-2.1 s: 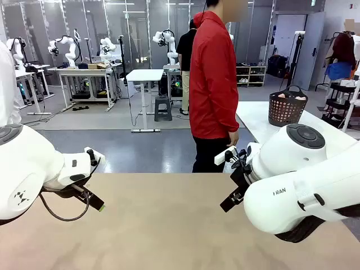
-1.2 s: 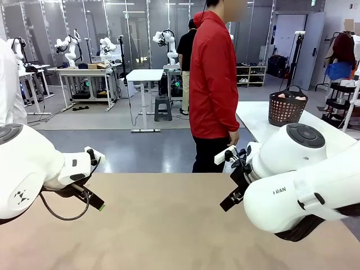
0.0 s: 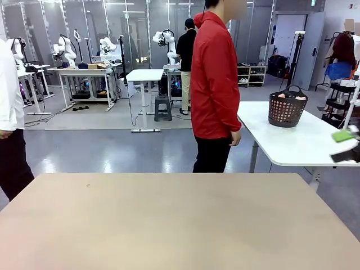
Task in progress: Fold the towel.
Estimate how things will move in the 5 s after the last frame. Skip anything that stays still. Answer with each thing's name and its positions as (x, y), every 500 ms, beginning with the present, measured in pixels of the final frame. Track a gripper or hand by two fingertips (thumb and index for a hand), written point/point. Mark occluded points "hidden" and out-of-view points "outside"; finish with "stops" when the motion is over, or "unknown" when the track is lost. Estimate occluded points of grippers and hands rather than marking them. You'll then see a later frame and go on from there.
black perforated laundry basket: (287, 108) (287, 108) (287, 108) (287, 108) (279, 111) (257, 120) (234, 128) (247, 150) (264, 170) stops
pink towel: (288, 107) (288, 107) (288, 107) (288, 107) (279, 110) (256, 117) (233, 124) (246, 145) (263, 165) (261, 168) (261, 171)
hand on the left: (237, 143)/(232, 146) (238, 143)/(232, 145) (241, 139)/(236, 142) (264, 118)/(262, 124) (278, 98)/(282, 108) (245, 102)/(248, 114) (211, 107)/(213, 119) (221, 120)/(222, 135) (245, 136)/(247, 149) (267, 149)/(273, 156) (269, 156)/(272, 163)
hand on the right: outside outside outside outside outside outside (238, 105)/(249, 105) (258, 125)/(268, 125) (278, 145)/(287, 145) (279, 147)/(287, 145) (280, 150)/(287, 145)
robot's right gripper: (328, 158)/(329, 138) outside stops

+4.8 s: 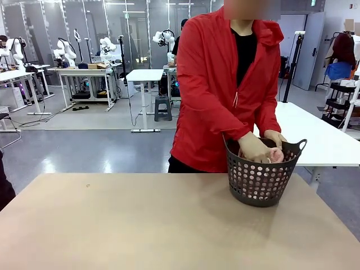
pink towel: (261, 170) (260, 171) (208, 138) (179, 143) (165, 173) (157, 189) (158, 183) (159, 177) (151, 181) (151, 166) (151, 171)
hand on the left: (270, 155)/(267, 164) (268, 156)/(279, 160) (189, 108)/(191, 116) (156, 102)/(159, 109) (154, 123)/(164, 128) (149, 139)/(161, 143) (137, 144)/(144, 151) (125, 150)/(128, 159) (98, 147)/(106, 157) (84, 123)/(90, 131) (83, 128)/(91, 136)
hand on the right: (280, 149)/(287, 145) (281, 150)/(286, 145) (283, 150)/(288, 144) (254, 150)/(259, 148) (203, 149)/(210, 153) (176, 142)/(182, 150) (183, 124)/(187, 131) (190, 107)/(192, 113) (188, 138)/(191, 145) (221, 116)/(214, 126) (223, 126)/(217, 134)

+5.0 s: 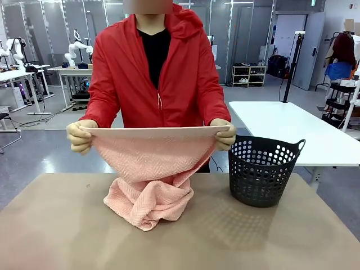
pink towel: (151, 171) (155, 167) (156, 168) (157, 169) (157, 170) (157, 170) (157, 169) (157, 168) (158, 167) stops
hand on the left: (83, 128)/(91, 136) (86, 123)/(93, 132) (88, 123)/(94, 132) (87, 125)/(93, 133) (88, 128)/(93, 136) (87, 127)/(92, 135) (88, 126)/(93, 134) (88, 124)/(94, 132) (88, 122)/(94, 131) stops
hand on the right: (223, 126)/(217, 134) (229, 121)/(224, 129) (233, 122)/(228, 130) (235, 124)/(231, 132) (236, 127)/(232, 134) (235, 126)/(231, 134) (236, 125)/(232, 132) (237, 123)/(232, 131) (237, 119)/(232, 129) stops
robot's left gripper: outside outside outside (9, 145)/(20, 119) (12, 148)/(23, 122) (34, 140)/(45, 111) (68, 139)/(76, 112) (97, 137)/(104, 112) (108, 143)/(113, 122) (114, 141)/(115, 135) (114, 140)/(115, 135)
robot's right gripper: outside outside (342, 126)/(343, 140) (291, 126)/(296, 150) (286, 127)/(292, 151) (268, 113)/(274, 140) (238, 109)/(244, 136) (221, 111)/(225, 134) (218, 122)/(221, 143) (217, 133)/(218, 140) (217, 136)/(217, 138)

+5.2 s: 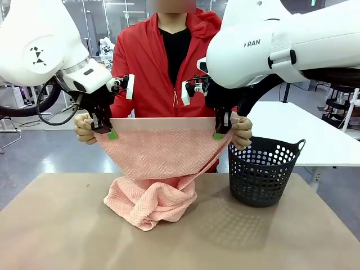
pink towel: (158, 165) (158, 165) (158, 165) (157, 165) (158, 161) (160, 148) (161, 150) (162, 164) (162, 164) (163, 155) (163, 154)
hand on the left: (89, 119)/(94, 128) (89, 119)/(95, 128) (107, 147)/(112, 155) (120, 168)/(125, 176) outside outside outside outside outside (159, 89)/(153, 98) (151, 88)/(144, 96)
hand on the right: (236, 117)/(231, 127) (234, 117)/(230, 126) (225, 129)/(221, 137) (209, 149)/(204, 156) (200, 144)/(196, 152) (209, 111)/(206, 118) outside outside outside outside outside

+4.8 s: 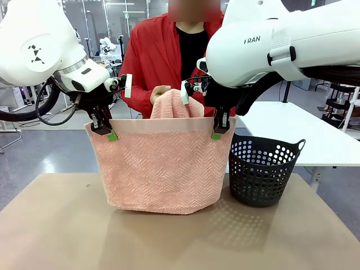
pink towel: (163, 157) (163, 151) (162, 138) (161, 147) (162, 151) (162, 155) stops
hand on the left: (170, 88)/(161, 96) (121, 88)/(119, 97) (121, 67)/(117, 73) (120, 81)/(116, 88) (116, 89)/(116, 99) (97, 105)/(97, 116) (92, 115)/(92, 127) (93, 115)/(94, 126) (94, 114)/(96, 122) (94, 112)/(94, 119) (94, 110)/(91, 117)
hand on the right: outside outside outside outside outside (232, 109)/(234, 121) (231, 113)/(230, 128) (231, 113)/(229, 125) (232, 112)/(229, 119) (234, 110)/(232, 116) (237, 109)/(235, 115)
robot's left gripper: (115, 139)/(115, 138) (115, 139)/(115, 138) (115, 139)/(115, 138) (115, 139)/(115, 138) (115, 139)/(115, 138) (115, 139)/(115, 138) (115, 139)/(115, 138) (115, 139)/(115, 138) (112, 144)/(115, 125) (108, 122)/(110, 100) (105, 121)/(107, 94)
robot's right gripper: (215, 138)/(215, 138) (215, 138)/(215, 138) (215, 138)/(215, 138) (215, 138)/(215, 138) (215, 138)/(215, 138) (215, 138)/(215, 138) (215, 138)/(215, 138) (215, 138)/(215, 138) (215, 128)/(215, 143) (219, 103)/(220, 125) (220, 98)/(221, 123)

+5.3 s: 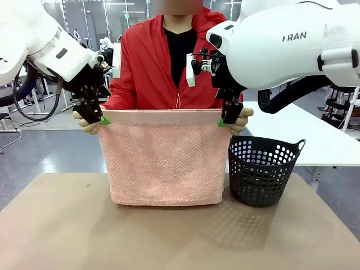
pink towel: (165, 156) (165, 156) (165, 156) (165, 155) (165, 155) (165, 156) (164, 155) (164, 151) (164, 145) (163, 136) (164, 135)
hand on the left: (93, 109)/(89, 115) (93, 109)/(89, 115) (93, 109)/(89, 115) (93, 108)/(89, 114) (93, 109)/(90, 116) (101, 144)/(100, 154) (108, 171)/(109, 184) (105, 155)/(106, 166) (101, 133)/(101, 141) (94, 103)/(93, 109) (95, 100)/(93, 107)
hand on the right: (239, 109)/(236, 114) (238, 108)/(236, 113) (236, 108)/(237, 113) (236, 107)/(237, 112) (235, 107)/(236, 112) outside outside outside outside (231, 101)/(234, 109) (233, 100)/(237, 110)
robot's left gripper: (108, 122)/(109, 96) (116, 126)/(119, 103) (119, 128)/(119, 124) (120, 129)/(120, 124) stops
robot's right gripper: (219, 100)/(221, 125) (216, 105)/(217, 128) (216, 121)/(217, 128) (217, 122)/(217, 126) (216, 124)/(216, 125) stops

